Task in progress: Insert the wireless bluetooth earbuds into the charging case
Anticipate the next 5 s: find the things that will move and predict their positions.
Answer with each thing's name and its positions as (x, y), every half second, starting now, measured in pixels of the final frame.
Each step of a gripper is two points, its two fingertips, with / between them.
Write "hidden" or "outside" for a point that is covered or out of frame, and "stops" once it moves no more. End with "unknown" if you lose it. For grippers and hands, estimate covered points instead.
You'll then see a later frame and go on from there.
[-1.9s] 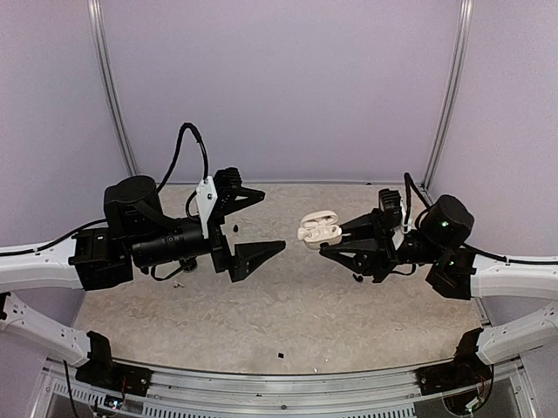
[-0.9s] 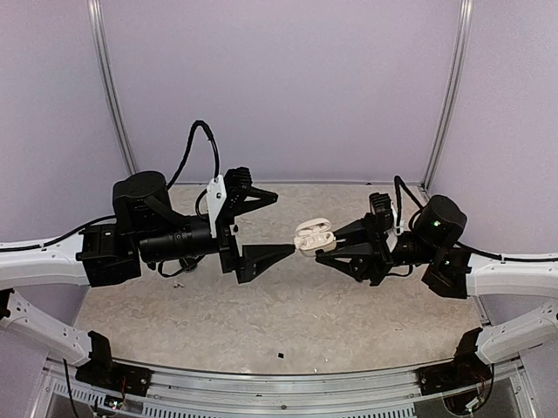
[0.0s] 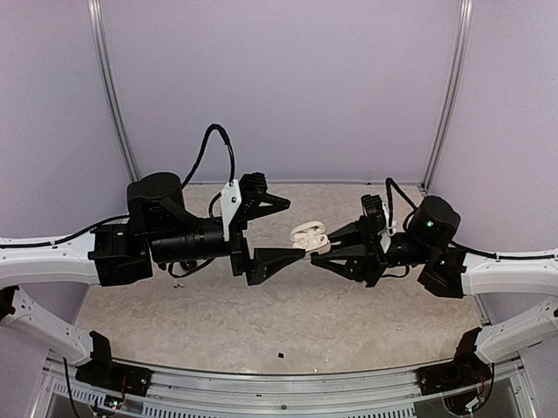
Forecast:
white charging case: (310, 239) (308, 240) (307, 241) (308, 242) (309, 243) (308, 243) (310, 239) (321, 229) stops
white earbud: (297, 246) (296, 247) (296, 247) (297, 248) (298, 249) (300, 248) (302, 244) (313, 233) stops
white earbud: (178, 285) (178, 285) (178, 285) (178, 285) (178, 285) (178, 285) (178, 285) (178, 285) (178, 285) (178, 285) (192, 282)
robot's left gripper: (288, 204)/(303, 252) (292, 207)/(305, 253) (300, 211)/(311, 253) (305, 210)/(315, 255) (295, 210)/(303, 261) (289, 203)/(301, 246) (286, 201)/(300, 244) (217, 207)/(244, 209) (159, 277)/(178, 268) (162, 280)/(174, 273) (170, 284)/(181, 278)
robot's right gripper: (313, 260)/(310, 249) (311, 261)/(308, 250) (310, 262)/(307, 251) (310, 261)/(308, 250) (311, 262)/(308, 251) (310, 263)/(308, 252) (311, 258)/(309, 248) (323, 245)/(323, 236) stops

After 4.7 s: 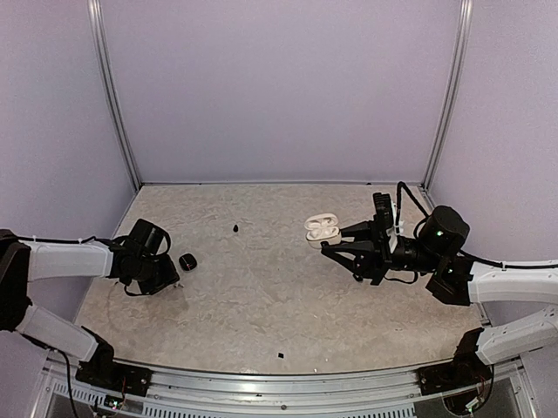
white earbud: (178, 285) (204, 280) (230, 275) (235, 273) (235, 271) hidden hidden hidden (227, 273) (225, 287) (221, 306)
robot's left gripper: (165, 283)/(177, 276) (183, 281)/(192, 277) (221, 273)/(228, 272) (219, 266)/(237, 270) (225, 258)/(244, 261) (223, 263)/(243, 267) (210, 271)/(230, 275) (221, 255)/(236, 258) (222, 268)/(233, 271) (226, 272)/(233, 274) (213, 322)/(219, 325)

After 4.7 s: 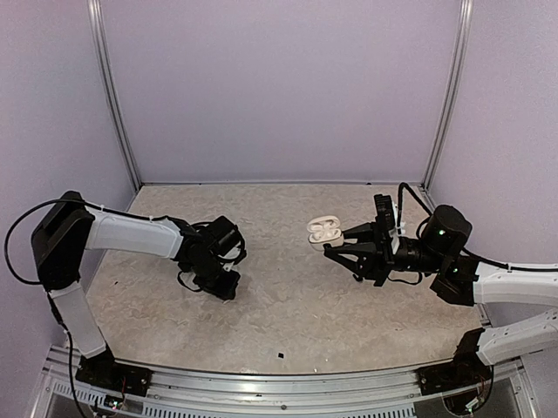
white charging case: (325, 233) (324, 234) (323, 235) (323, 236) (324, 230) (325, 216) (324, 203) (320, 197) (316, 191) (317, 188) (318, 186)
white earbud: (317, 236) (316, 237) (316, 238) (315, 239) (316, 233) (316, 219) (316, 207) hidden hidden hidden hidden
white earbud: (224, 300) (217, 311) (210, 323) (204, 333) (217, 299) (238, 226) (262, 171) (293, 177) (322, 182) (327, 183) hidden
robot's left gripper: (227, 295)/(233, 298) (205, 327)/(215, 332) (203, 328)/(213, 333) (204, 329)/(211, 333) (223, 287)/(228, 289) (229, 183)/(234, 184) (259, 161)/(263, 163) (299, 169)/(305, 172) (315, 172)/(321, 175) (319, 174)/(325, 177) (320, 171)/(328, 176)
robot's right gripper: (327, 250)/(327, 240) (325, 251)/(325, 241) (325, 252)/(325, 243) (325, 252)/(325, 243) (327, 248)/(327, 238) (329, 234)/(331, 223) (318, 220)/(322, 210) (312, 208)/(317, 200) (311, 207)/(316, 199) (312, 203)/(317, 196) (313, 201)/(318, 194)

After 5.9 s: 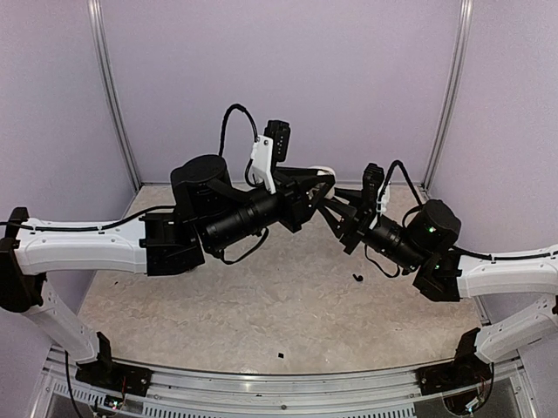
white charging case: (320, 184) (323, 180) (336, 195) (347, 198) (348, 201) (348, 203) (349, 204) stops
white earbud: hidden (314, 182) (330, 193) (340, 197) (341, 200) (341, 203) (342, 203) stops
white earbud: hidden (278, 308) (256, 300) (253, 299) hidden hidden hidden (247, 296) hidden hidden (217, 342)
robot's left gripper: (320, 173)/(331, 178) (312, 165)/(327, 171) (282, 155)/(311, 170) (227, 252)/(245, 257) (230, 298)/(250, 301) (242, 295)/(266, 301) (225, 298)/(242, 304) (239, 282)/(255, 291) (244, 292)/(252, 299) (241, 301)/(245, 304) (216, 335)/(222, 340)
robot's right gripper: (314, 198)/(320, 191) (317, 196)/(323, 188) (333, 205)/(338, 199) (343, 212)/(349, 206) (344, 217)/(350, 211) (345, 218)/(350, 212) (347, 217)/(352, 211) (347, 219)/(352, 213) stops

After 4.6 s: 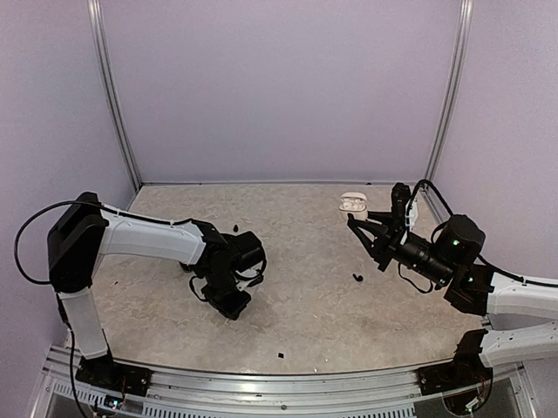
white charging case: (353, 206) (350, 208) (351, 207) (351, 208) (334, 200) (320, 202) (314, 206) stops
white earbud: (346, 206) (343, 207) (344, 206) (344, 207) (327, 199) (313, 201) hidden hidden hidden hidden hidden
white earbud: hidden (217, 342) (215, 340) (239, 291) (261, 208) (298, 190) (315, 191) (317, 192) (318, 192) (321, 192) (323, 191)
robot's left gripper: (232, 315)/(235, 318) (215, 334)/(224, 341) (216, 335)/(221, 340) (239, 289)/(243, 292) (254, 182)/(258, 184) (297, 183)/(302, 188) (313, 184)/(318, 190) (314, 186)/(319, 192) (315, 186)/(320, 192) (320, 187)/(325, 193) (321, 187)/(326, 193)
robot's right gripper: (351, 220)/(356, 214) (347, 222)/(352, 216) (349, 222)/(354, 215) (349, 222)/(354, 216) (333, 215)/(338, 208) (316, 216)/(320, 209) (310, 224)/(313, 217) (309, 228)/(311, 219) (311, 224)/(313, 216) stops

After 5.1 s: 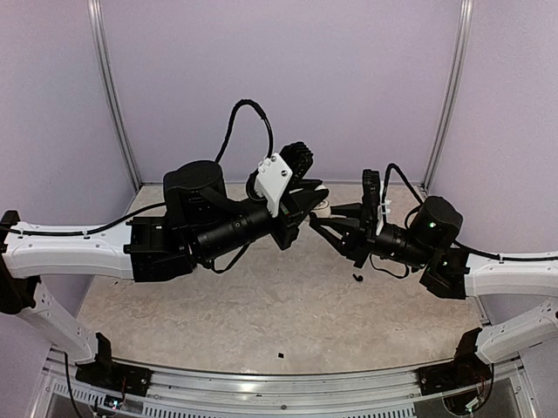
robot's left gripper: (321, 186)/(326, 192) (322, 186)/(327, 193) (321, 179)/(326, 185) (320, 176)/(325, 183) (322, 184)/(327, 191) (326, 193)/(331, 199) (327, 192)/(332, 199) (328, 193)/(333, 199) (327, 194)/(334, 204) (325, 185)/(341, 208) (326, 172)/(348, 204)

